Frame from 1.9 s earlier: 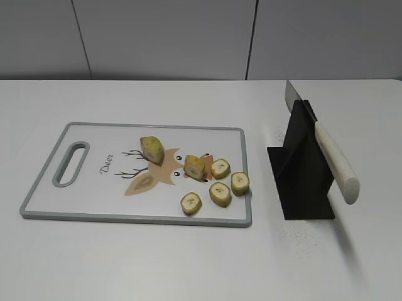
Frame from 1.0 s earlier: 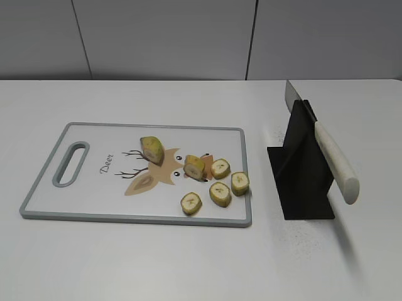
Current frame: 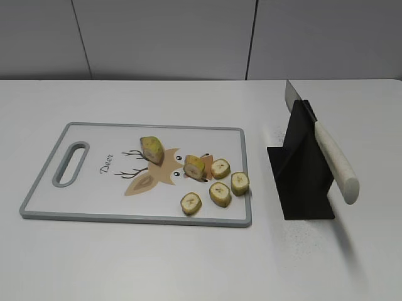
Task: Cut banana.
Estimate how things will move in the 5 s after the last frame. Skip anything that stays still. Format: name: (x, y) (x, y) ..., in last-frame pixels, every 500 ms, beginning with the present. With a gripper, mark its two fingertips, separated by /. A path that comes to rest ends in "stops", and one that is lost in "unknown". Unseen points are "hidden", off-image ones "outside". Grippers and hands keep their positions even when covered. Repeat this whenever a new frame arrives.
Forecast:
white-handled knife: (322, 142) (322, 142) (322, 142) (322, 142) (322, 142) (322, 142) (322, 142) (323, 141) (329, 132) (335, 106) (340, 76)
right gripper: outside outside outside (362, 157)/(383, 150) (335, 161)/(370, 153) (320, 174)/(358, 165) (323, 186)/(353, 174) (328, 189)/(350, 177) (335, 175)/(355, 164) (343, 138)/(364, 133) (350, 107)/(371, 103)

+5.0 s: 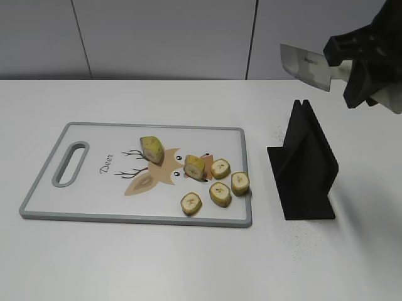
white-handled knife: (340, 76) (308, 53) (262, 57) (215, 61) (183, 74) (171, 80) (167, 83) (165, 89) (170, 111) (174, 125) (175, 127)
left gripper: outside outside outside (29, 40)/(35, 25) (82, 73)/(84, 47) (99, 91)/(100, 65) (104, 95)/(106, 82) (104, 101)/(107, 94) (112, 123)/(116, 115) (119, 136)/(122, 130) (120, 139)/(123, 132)
right gripper: (350, 107)/(371, 103) (331, 87)/(349, 78) (301, 86)/(315, 76) (270, 84)/(280, 73) (243, 88)/(252, 76) (230, 93)/(240, 80) (227, 96)/(237, 84) (224, 103)/(233, 90) (227, 122)/(236, 110) (230, 134)/(238, 122) (230, 135)/(238, 123)

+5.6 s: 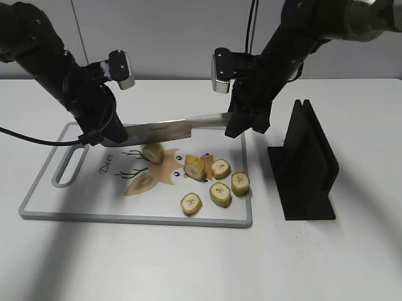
white-handled knife: (176, 130) (176, 137) (176, 142) (175, 141) (173, 117) (174, 114) (170, 108) (182, 86) (228, 63) (288, 74) (329, 100)
banana end piece: (153, 152) (153, 153) (153, 153) (152, 154) (144, 150) (136, 140) stops
left gripper: (122, 141)/(125, 134) (124, 145)/(127, 138) (126, 149)/(129, 142) (125, 149)/(128, 142) (116, 127)/(120, 120) (116, 125)/(120, 119) (119, 111)/(118, 86) (102, 61)/(110, 53) outside outside outside
right gripper: (230, 137)/(238, 125) (230, 147)/(238, 135) (230, 155)/(239, 143) (230, 154)/(238, 142) (230, 131)/(238, 119) (232, 125)/(240, 113) (233, 120)/(241, 107) (239, 106)/(249, 94) (263, 97)/(277, 86) (304, 117)/(321, 108) (338, 145)/(356, 137)

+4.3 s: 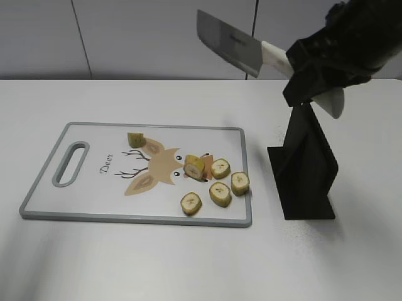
white-handled knife: (270, 63) (311, 88) (352, 114) (346, 134) (340, 154) (336, 163) (334, 166) stops
banana end piece: hidden hidden hidden hidden (326, 127) hidden (392, 191) stops
right gripper: (288, 105)/(305, 95) (323, 133)/(340, 124) (357, 161)/(376, 153) (350, 179)/(369, 171) (342, 198)/(362, 189) (328, 207)/(366, 203) (320, 182)/(363, 183) outside outside outside outside

